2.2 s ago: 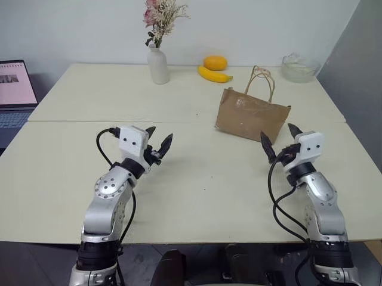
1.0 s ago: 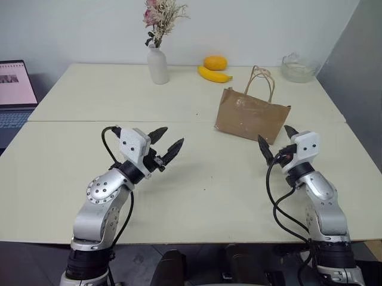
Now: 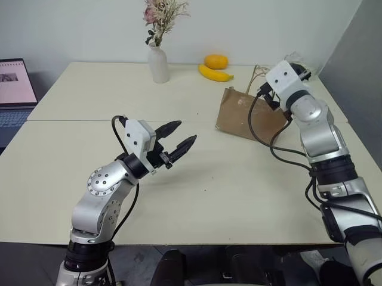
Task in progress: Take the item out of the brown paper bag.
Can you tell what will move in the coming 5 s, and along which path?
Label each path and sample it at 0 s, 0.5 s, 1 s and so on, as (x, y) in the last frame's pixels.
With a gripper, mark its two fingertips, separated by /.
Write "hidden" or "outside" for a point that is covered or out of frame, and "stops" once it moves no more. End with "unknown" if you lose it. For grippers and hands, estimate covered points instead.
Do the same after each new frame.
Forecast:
brown paper bag: (251, 115) (251, 115) (251, 115) (251, 115) (251, 115) (251, 115) (251, 115) (246, 108) (234, 103) (221, 104) (208, 105)
left gripper: (181, 122)/(196, 135) (185, 122)/(200, 135) (183, 123)/(199, 137) (179, 124)/(195, 138) (176, 124)/(192, 137) (183, 122)/(199, 137) (186, 123)/(201, 138) (176, 125)/(191, 139) (163, 126)/(179, 139) (154, 128)/(172, 140) (146, 129)/(165, 140)
right gripper: (267, 94)/(288, 78) (264, 89)/(286, 74) (265, 89)/(285, 76) (265, 90)/(283, 78) (264, 91)/(279, 78) (264, 90)/(273, 76) (263, 83)/(271, 76) (257, 66)/(262, 62) (242, 53)/(246, 49) (226, 54)/(230, 51) (210, 56)/(214, 53)

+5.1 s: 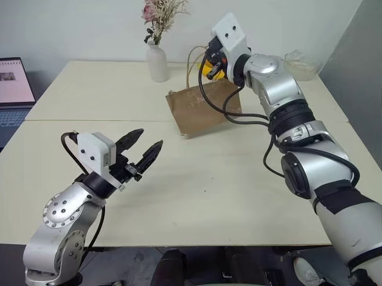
brown paper bag: (204, 105) (201, 112) (197, 114) (203, 111) (202, 114) (203, 118) (205, 119) (208, 119) (208, 120) (208, 123) (210, 136)
left gripper: (144, 129)/(163, 141) (135, 136)/(154, 147) (129, 138)/(148, 150) (131, 134)/(151, 146) (134, 134)/(152, 146) (137, 135)/(155, 147) (141, 135)/(159, 148) (144, 120)/(162, 132) (169, 102)/(175, 112) (186, 100)/(185, 107) (187, 134)/(187, 137)
right gripper: (206, 57)/(209, 53) (204, 63)/(207, 60) (198, 62)/(202, 58) (202, 60)/(206, 56) (203, 66)/(207, 63) (206, 75)/(211, 70) (207, 86)/(221, 70) (239, 113)/(257, 92) (233, 141)/(255, 122) (234, 163)/(258, 144) (241, 170)/(265, 150)

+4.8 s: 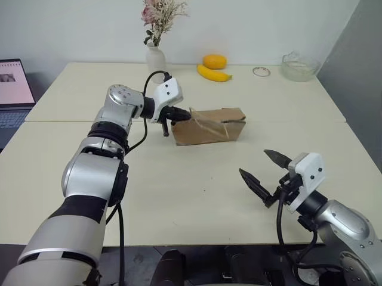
brown paper bag: (208, 126) (212, 151) (214, 151) (214, 151) (214, 151) (215, 150) (215, 146) (215, 138) (215, 134) (215, 130) (213, 131)
left gripper: (190, 114)/(190, 117) (181, 163)/(182, 167) (195, 171)/(190, 190) (210, 178)/(205, 194) (219, 177)/(216, 187) (226, 162)/(225, 165) (225, 146)/(224, 149) (224, 124)/(224, 127) (218, 95)/(218, 98) (211, 65)/(212, 69) (215, 68)/(215, 71)
right gripper: (239, 169)/(264, 150) (244, 173)/(266, 151) (238, 197)/(252, 170) (236, 210)/(248, 180) (235, 214)/(246, 183) (230, 216)/(240, 186) (218, 208)/(226, 185) (222, 194)/(225, 191) (224, 192)/(225, 189) (225, 190)/(226, 187) (223, 184)/(227, 174)

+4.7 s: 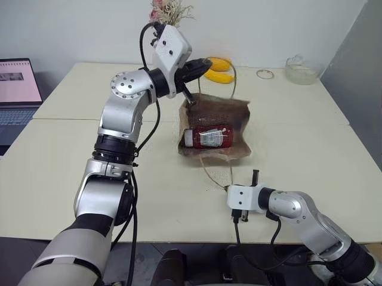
brown paper bag: (214, 127) (213, 133) (211, 138) (213, 140) (213, 141) (213, 139) (212, 142) (210, 149) (208, 155) (213, 154) (219, 152)
red ketchup bottle: (209, 137) (207, 138) (206, 138) (207, 140) (207, 141) (208, 141) (209, 140) (212, 140) (215, 140) (225, 128) (235, 116)
left gripper: (211, 61)/(211, 64) (217, 72)/(218, 75) (224, 83)/(225, 86) (223, 81)/(224, 84) (222, 81)/(222, 84) (221, 81)/(221, 84) (219, 81)/(219, 84) (217, 81)/(217, 84) stops
right gripper: (225, 189)/(226, 187) (221, 181)/(228, 165) (217, 173)/(230, 144) (202, 158)/(210, 135) (206, 153)/(210, 131) (207, 152)/(209, 130) (208, 152)/(210, 128) (210, 154)/(211, 127) (213, 155)/(212, 125) (223, 142)/(222, 112) (234, 130)/(233, 99)

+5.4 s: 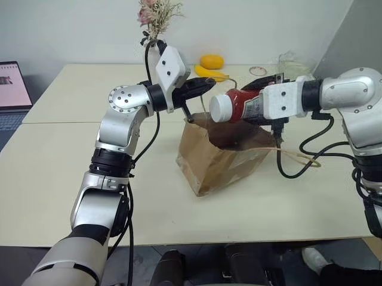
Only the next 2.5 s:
brown paper bag: (224, 151) (218, 148) (214, 144) (209, 140) (211, 133) (213, 130)
red ketchup bottle: (243, 106) (257, 109) (271, 121) (285, 133) stops
left gripper: (215, 80)/(215, 83) (213, 81)/(214, 84) (211, 82)/(212, 86) (209, 83)/(210, 87) (195, 84)/(201, 94) (164, 97)/(177, 110)
right gripper: (243, 120)/(241, 89) (257, 122)/(259, 92) (270, 130)/(276, 102) (283, 138)/(294, 113) (258, 135)/(275, 108) (247, 141)/(268, 117)

